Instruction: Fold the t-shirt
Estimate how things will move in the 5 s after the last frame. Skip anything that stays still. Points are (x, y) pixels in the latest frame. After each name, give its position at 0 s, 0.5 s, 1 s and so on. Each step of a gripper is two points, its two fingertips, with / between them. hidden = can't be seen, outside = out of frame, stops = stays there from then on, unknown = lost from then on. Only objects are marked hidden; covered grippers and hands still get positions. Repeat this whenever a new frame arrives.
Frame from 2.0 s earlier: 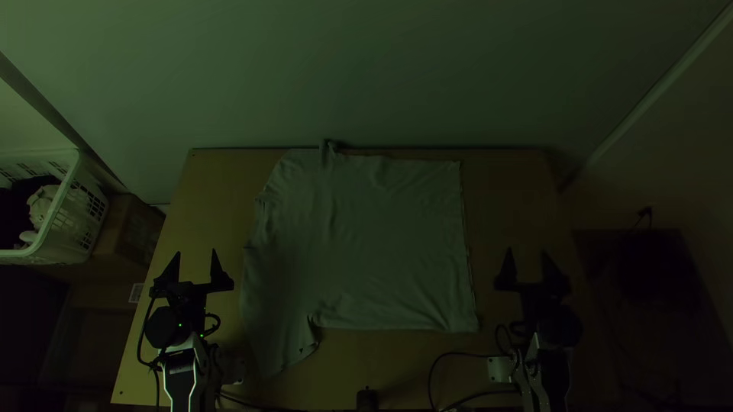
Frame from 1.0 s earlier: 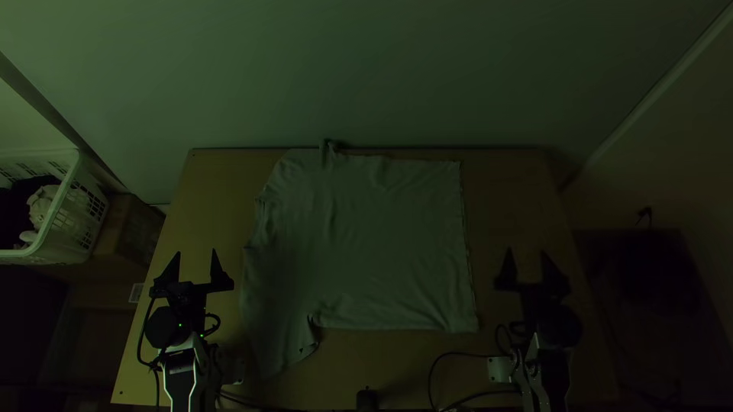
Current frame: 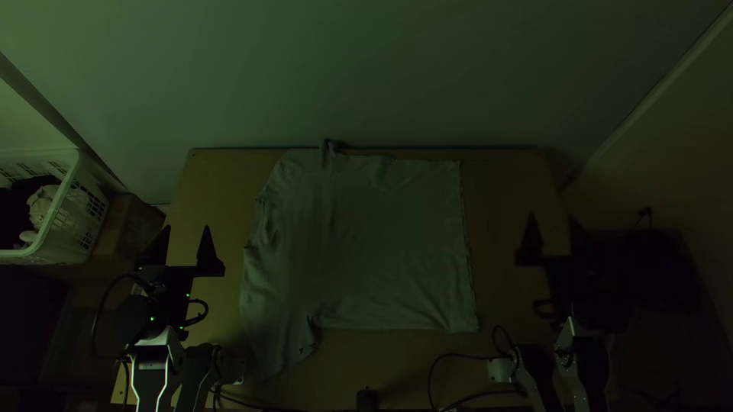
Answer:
robot's left gripper: (172, 223)/(214, 223) (161, 150)/(207, 153) (202, 114)/(241, 119) (237, 116)/(270, 117) (256, 137)/(284, 137) (264, 152)/(290, 153) (266, 159)/(292, 161) stops
robot's right gripper: (528, 212)/(569, 214) (534, 150)/(577, 152) (518, 112)/(558, 114) (489, 115)/(523, 118) (472, 132)/(502, 136) (466, 142)/(495, 147) (462, 142)/(491, 147) (455, 162)/(482, 166) (449, 158)/(474, 164) (439, 162)/(463, 166) (443, 159)/(468, 163)

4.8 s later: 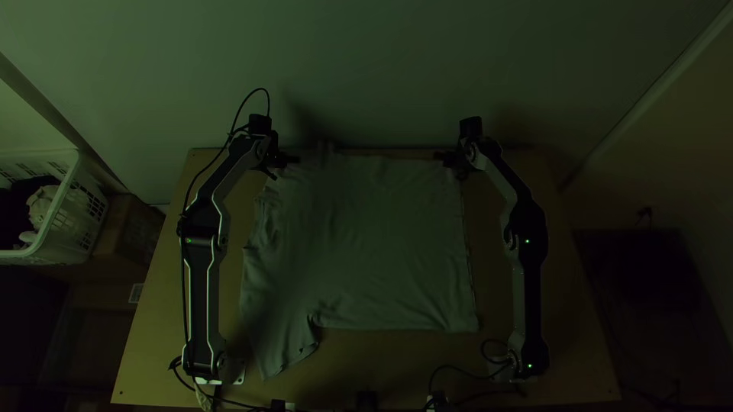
light grey t-shirt: (354, 250) (354, 250) (354, 251) (354, 252) (353, 258) (352, 264) (351, 268) stops
robot's left gripper: (267, 160)/(293, 162) (266, 154)/(292, 155) (257, 164)/(283, 163) (255, 164)/(282, 164) (265, 178)/(265, 178) (257, 188)/(257, 188) (255, 207)/(255, 207) (259, 225)/(259, 225) (244, 233)/(273, 236) (235, 229)/(265, 232) (229, 246)/(261, 250)
robot's right gripper: (438, 160)/(463, 165) (445, 158)/(470, 162) (447, 161)/(473, 165) (451, 160)/(478, 164) (453, 173)/(481, 176) (452, 187)/(481, 189) (450, 199)/(480, 200) (448, 215)/(478, 215) (450, 223)/(480, 223) (464, 219)/(495, 220) (474, 223)/(508, 227)

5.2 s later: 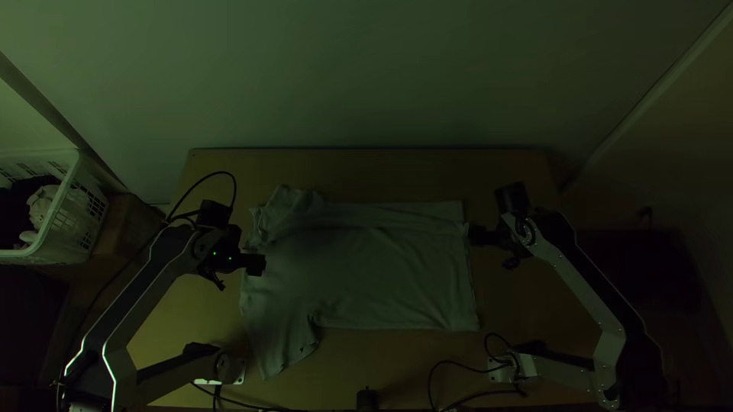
light grey t-shirt: (350, 270) (350, 270) (350, 270) (350, 270) (351, 268) (352, 267) (352, 267) (350, 263) (349, 259) (351, 248) (353, 238)
robot's left gripper: (230, 266)/(262, 269) (227, 304)/(261, 306) (225, 330)/(259, 332) (228, 331)/(262, 333) (236, 322)/(268, 325) (232, 301)/(265, 301) (230, 300)/(263, 300) (229, 290)/(261, 288) (229, 278)/(261, 277) (225, 263)/(258, 259) (228, 244)/(260, 240)
robot's right gripper: (477, 236)/(511, 240) (472, 253)/(507, 255) (471, 259)/(506, 260) (468, 262)/(502, 263) (461, 285)/(495, 283) (458, 315)/(491, 307) (457, 329)/(488, 320) (448, 318)/(477, 308) (444, 302)/(475, 295) (449, 281)/(479, 278) (450, 251)/(480, 250)

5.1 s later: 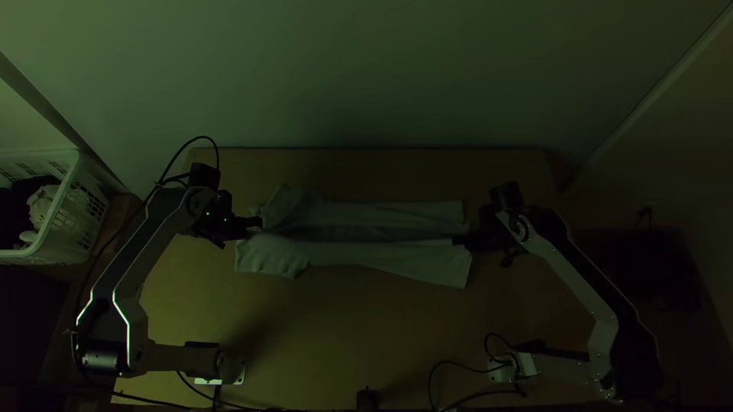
light grey t-shirt: (354, 236) (354, 231) (354, 229) (354, 229) (354, 229) (354, 229) (354, 229) (354, 229) (355, 229) (353, 229) (310, 230)
robot's left gripper: (229, 239)/(261, 235) (248, 221)/(253, 221) (245, 210)/(270, 206) (250, 192)/(276, 185) (233, 199)/(252, 188) (226, 226)/(241, 218) (238, 235)/(251, 229) (256, 236)/(269, 230) (272, 235)/(290, 229) (270, 234)/(292, 229) (222, 237)/(244, 228)
robot's right gripper: (449, 246)/(479, 245) (447, 221)/(476, 222) (442, 209)/(470, 210) (454, 185)/(482, 188) (463, 164)/(492, 168) (446, 173)/(477, 174) (443, 183)/(473, 184) (447, 184)/(477, 186) (449, 184)/(479, 185) (450, 195)/(480, 194) (452, 196)/(482, 195)

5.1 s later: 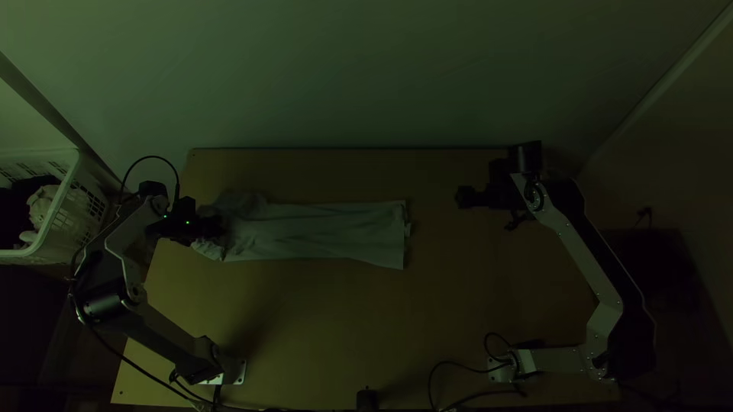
light grey t-shirt: (299, 230) (276, 230) (288, 225) (305, 225) (317, 228) (326, 231) (332, 231) stops
robot's left gripper: (211, 237)/(234, 229) (183, 235)/(209, 228) (213, 208)/(243, 211) (255, 203)/(285, 212) (290, 209)/(319, 219) (326, 220)/(354, 233) (358, 226)/(384, 241) (381, 235)/(408, 248) (324, 172)/(357, 184) (234, 172)/(271, 179) (162, 188)/(207, 191)
robot's right gripper: (452, 196)/(482, 195) (454, 196)/(485, 195) (463, 199)/(493, 200) (468, 205)/(499, 207) (471, 211)/(502, 213) (471, 220)/(502, 222) (467, 233)/(497, 235) (476, 228)/(506, 231) (523, 175)/(560, 179) (555, 165)/(600, 167) (562, 194)/(611, 195)

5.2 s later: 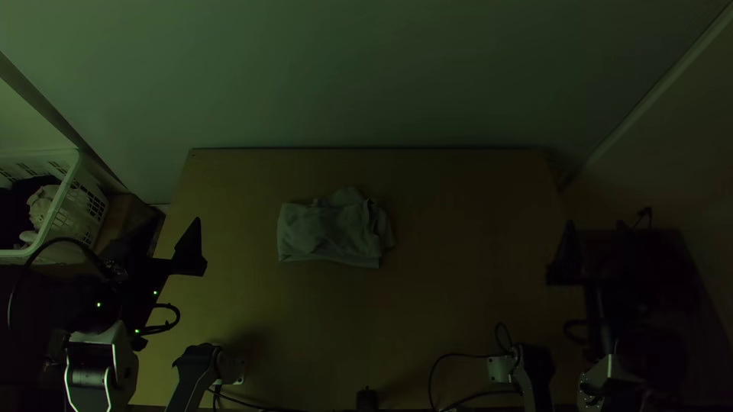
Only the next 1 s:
robot's left gripper: (160, 209)/(206, 213) (146, 240)/(190, 234) (179, 259)/(216, 253)
robot's right gripper: (567, 215)/(620, 215) (547, 240)/(594, 241) (513, 248)/(546, 252)

